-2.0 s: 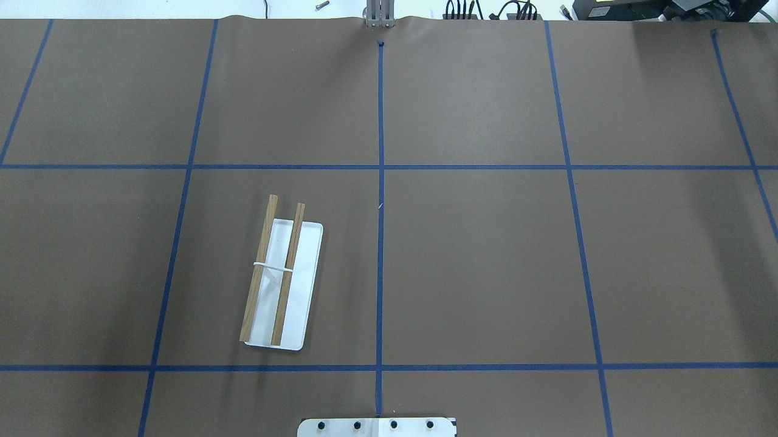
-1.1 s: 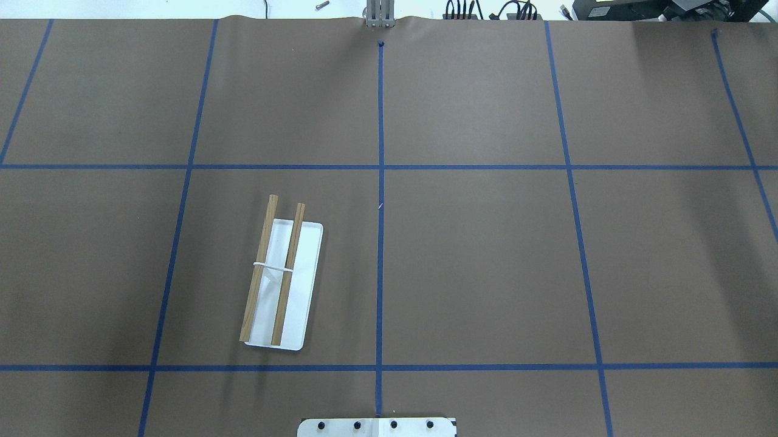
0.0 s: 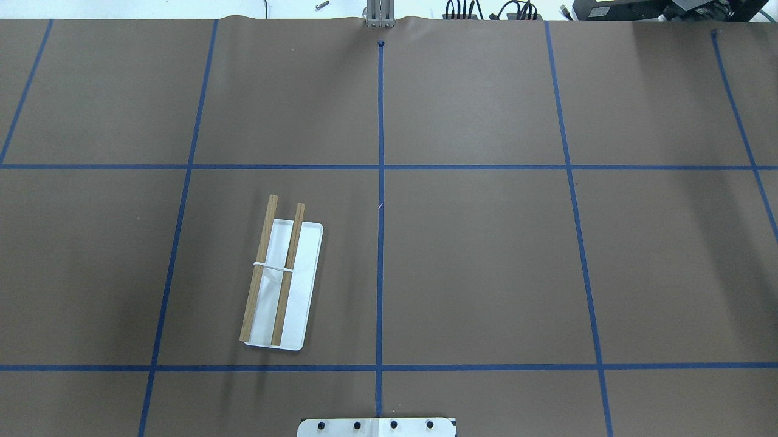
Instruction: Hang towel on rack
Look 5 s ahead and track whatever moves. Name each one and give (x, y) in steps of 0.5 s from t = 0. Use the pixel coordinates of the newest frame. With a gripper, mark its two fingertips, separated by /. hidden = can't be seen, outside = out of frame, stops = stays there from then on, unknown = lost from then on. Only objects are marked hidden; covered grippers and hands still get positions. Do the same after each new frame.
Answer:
grey and blue towel: hidden hidden hidden hidden hidden hidden hidden hidden (685, 92) (599, 99) (535, 113)
robot's left gripper: outside outside outside outside outside outside outside outside outside outside outside/(42, 54)
robot's right gripper: outside outside outside outside outside outside outside outside (722, 56)/(723, 55) (617, 59)/(618, 58) (557, 71)/(557, 71)

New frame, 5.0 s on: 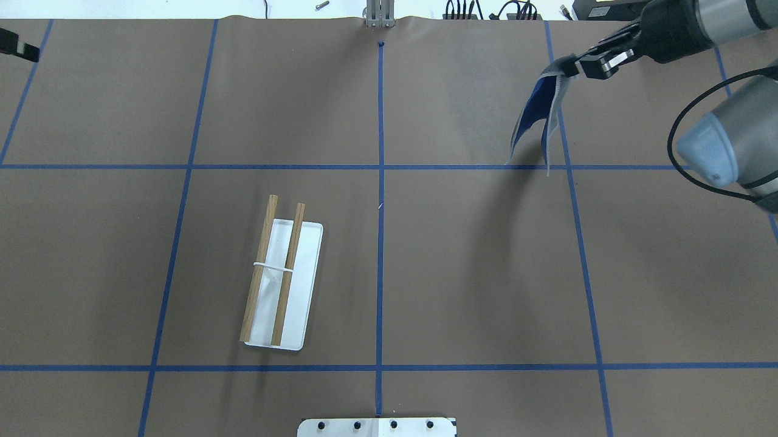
grey and blue towel: (540, 112) (458, 141) (414, 174) (376, 179) (368, 162) (374, 141) (380, 127) (377, 125) (375, 127) (376, 124) (379, 113)
robot's left gripper: outside/(35, 56) (132, 66)/(174, 48) (227, 78)/(265, 42) (280, 112)/(317, 73) (309, 136)/(344, 93) (328, 147)/(361, 100) (332, 139)/(359, 85) (338, 129)/(357, 71) (343, 129)/(359, 69) stops
robot's right gripper: (561, 70)/(562, 69) (476, 110)/(477, 109) (424, 136)/(425, 136) (383, 142)/(384, 141) (376, 124)/(377, 123) (377, 104)/(378, 103) (398, 81)/(399, 81) (393, 81)/(394, 81) (388, 86)/(389, 85) (392, 82)/(393, 82) (395, 67)/(397, 67)

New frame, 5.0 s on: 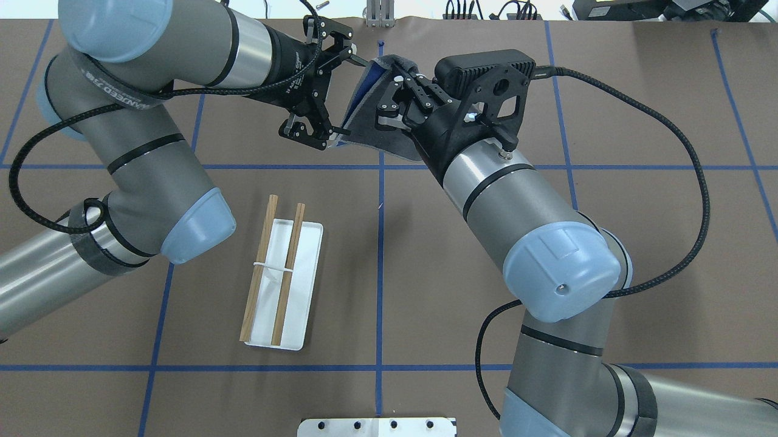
grey and blue towel: (379, 113) (380, 109) (380, 108) (371, 96) (349, 79) (314, 91) (292, 115) (287, 182) (274, 227) (259, 227) (264, 225)
robot's left gripper: (345, 129)/(361, 67) (350, 131)/(364, 71) (361, 107)/(365, 86) (357, 75)/(357, 74) (326, 34)/(326, 33) (286, 27)/(287, 25) (280, 84)/(281, 83) (299, 185)/(300, 185) (263, 212)/(263, 212) (222, 221)/(223, 221) (212, 215)/(221, 218)
robot's right gripper: (396, 68)/(397, 68) (392, 56)/(393, 56) (390, 64)/(391, 64) (382, 81)/(386, 81) (359, 104)/(414, 105) (386, 124)/(443, 121) (465, 90)/(517, 89) (518, 68)/(568, 63) (560, 63)/(609, 50) (602, 67)/(649, 46) (618, 69)/(663, 46)

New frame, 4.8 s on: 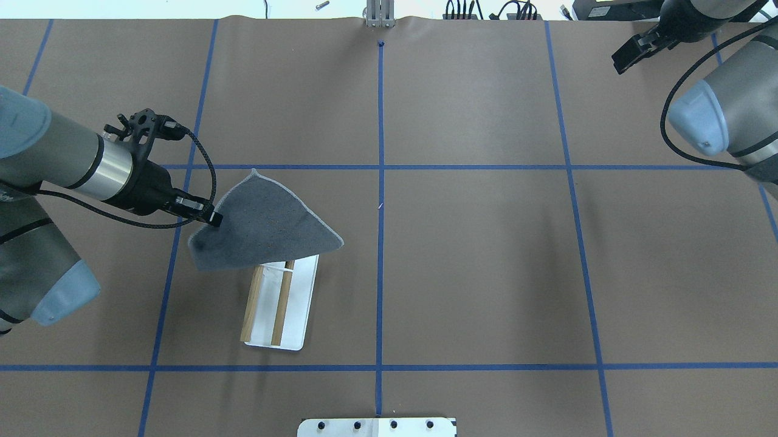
grey and blue towel: (260, 225) (271, 227) (283, 230) stops
robot's left gripper: (217, 220)/(219, 220) (188, 190)/(217, 195) (94, 131)/(134, 142) outside outside outside outside stops
robot's right gripper: (615, 68)/(660, 45) (628, 69)/(672, 49) (689, 77)/(733, 65) (768, 126)/outside outside outside stops

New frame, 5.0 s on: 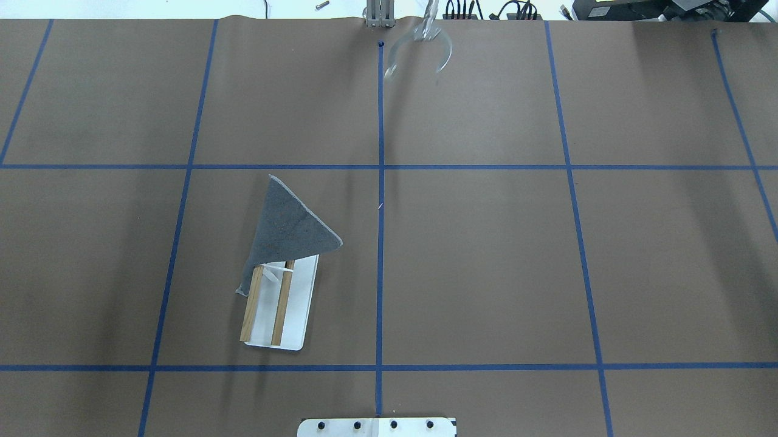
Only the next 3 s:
grey and blue towel: (286, 231) (286, 231) (287, 231) (597, 240) hidden hidden hidden
long metal reacher tool: (424, 32) (393, 91) (377, 117) (598, 96) (723, 80) (734, 71) (704, 95)

